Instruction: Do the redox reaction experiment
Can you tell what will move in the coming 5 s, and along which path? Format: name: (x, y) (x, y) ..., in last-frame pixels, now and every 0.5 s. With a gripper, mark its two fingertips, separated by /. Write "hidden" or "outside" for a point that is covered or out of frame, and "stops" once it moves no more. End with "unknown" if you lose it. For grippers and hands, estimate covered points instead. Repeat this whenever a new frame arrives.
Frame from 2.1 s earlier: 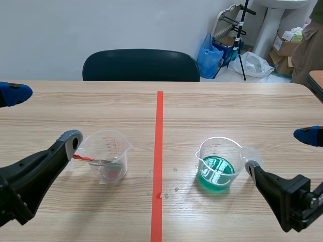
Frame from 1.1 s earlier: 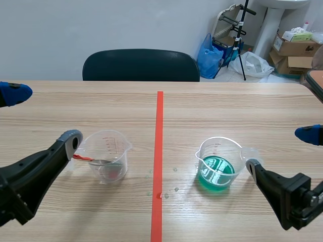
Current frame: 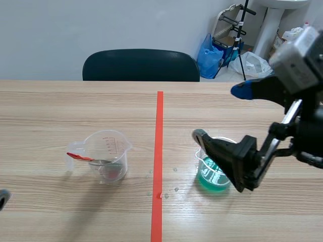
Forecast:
metal plate with red handle: (98, 165) (98, 165) (98, 165) (98, 165) (98, 164) (99, 160) (100, 148) (98, 137) (95, 121) (90, 102) (84, 87)
robot's right gripper: (205, 131)/(241, 92) (152, 146)/(182, 101) (112, 168)/(138, 117) (84, 182)/(107, 126) (82, 165)/(105, 111) (87, 147)/(102, 115) (94, 128)/(95, 127) (95, 115)/(95, 114) (91, 96)/(92, 95) (84, 64)/(85, 64) (84, 39)/(85, 38)

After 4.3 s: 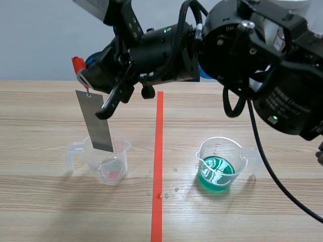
metal plate with red handle: (93, 109) (87, 91) (79, 80) (81, 78) (81, 77) (81, 78) (81, 78) (81, 78) (81, 78) (81, 78) (93, 78)
robot's right gripper: (88, 74)/(89, 73) (80, 47)/(81, 46) (76, 30)/(77, 30) (76, 30)/(77, 29) (75, 29)/(76, 28) (75, 29)/(76, 28) (75, 29)/(76, 28) (75, 29)/(76, 28) (75, 29)/(76, 28) (75, 29)/(76, 28) (79, 30)/(80, 30)

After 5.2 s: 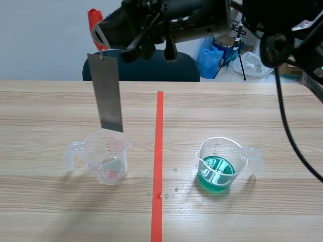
metal plate with red handle: (105, 79) (160, 77) (216, 82) (235, 99) (250, 97) stops
robot's right gripper: (103, 32)/(104, 31) (167, 30)/(168, 29) (230, 39)/(231, 38) (262, 57)/(263, 57) (271, 55)/(272, 55) stops

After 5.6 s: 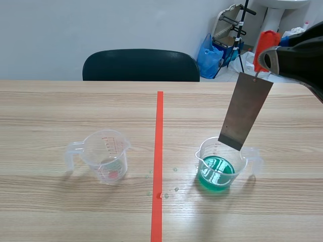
robot's left gripper: outside outside (3, 146)/(3, 146) (113, 114)/(113, 114) (174, 118)/(174, 118) (216, 109)/(216, 109) (219, 110)/(219, 110) (200, 107)/(200, 107) (80, 136)/(80, 136) outside outside

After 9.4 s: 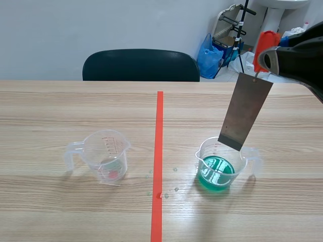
metal plate with red handle: (249, 97) (248, 97) (245, 101) (242, 112) (240, 123) (239, 131) (230, 141) (227, 143) stops
robot's right gripper: (271, 54)/(271, 54) (270, 55)/(271, 54) (265, 62)/(265, 61) (258, 74)/(259, 73) (260, 88)/(261, 87) (254, 101)/(255, 100) (243, 113)/(243, 113) (240, 115)/(240, 114) stops

